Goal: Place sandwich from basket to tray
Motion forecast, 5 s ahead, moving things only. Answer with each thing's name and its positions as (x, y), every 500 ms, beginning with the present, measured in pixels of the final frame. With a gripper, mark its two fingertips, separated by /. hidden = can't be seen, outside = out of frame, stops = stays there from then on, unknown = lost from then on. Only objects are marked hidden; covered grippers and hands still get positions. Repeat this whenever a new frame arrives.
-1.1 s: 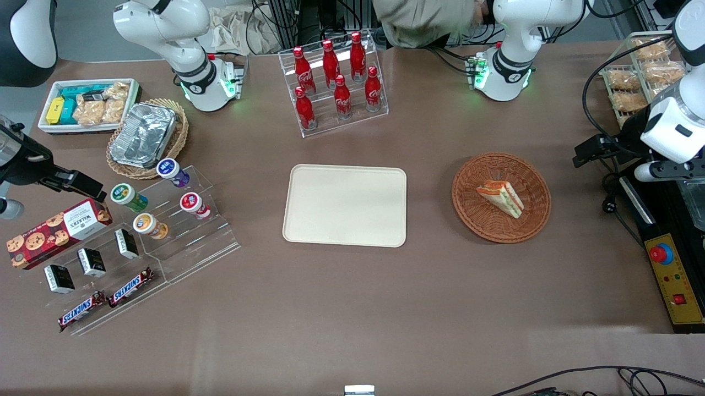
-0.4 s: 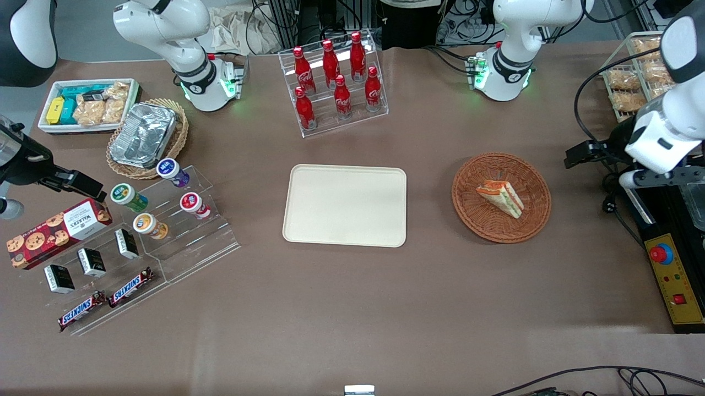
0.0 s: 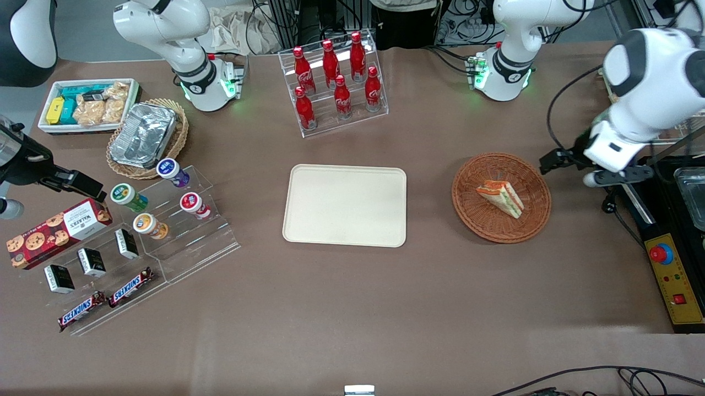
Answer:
wrapped triangular sandwich: (501, 198) (501, 198) (501, 198) (501, 198) (502, 195) (510, 189) (530, 184) (553, 179) (536, 175) (484, 181) (441, 201)
gripper: (542, 172)/(575, 168) (510, 179)/(536, 167) (499, 195)/(521, 178) (496, 199)/(516, 183) (500, 196)/(509, 188) (507, 190)/(512, 186) (535, 179)/(540, 176) (555, 173)/(561, 171) (536, 168)/(542, 166) (482, 171)/(488, 170) (431, 189)/(437, 188)

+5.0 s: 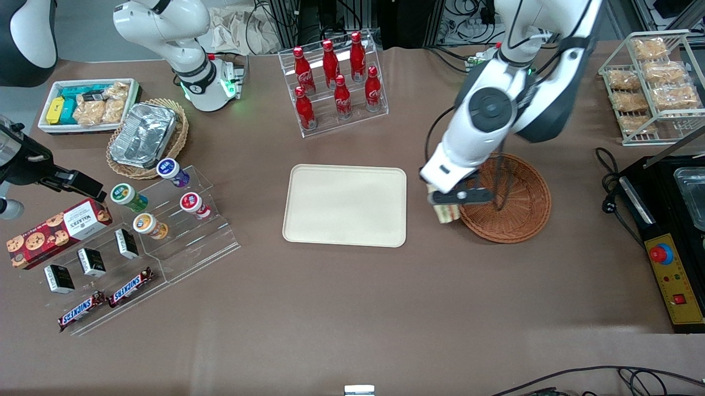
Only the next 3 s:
wrapped triangular sandwich: (444, 200) (409, 210) (393, 215) (388, 217) stops
gripper: (436, 187)/(441, 186) (403, 196)/(408, 197) (389, 205)/(394, 206) (384, 206)/(393, 209) (400, 203)/(431, 208) (477, 191)/(515, 192) (535, 187)/(575, 186)

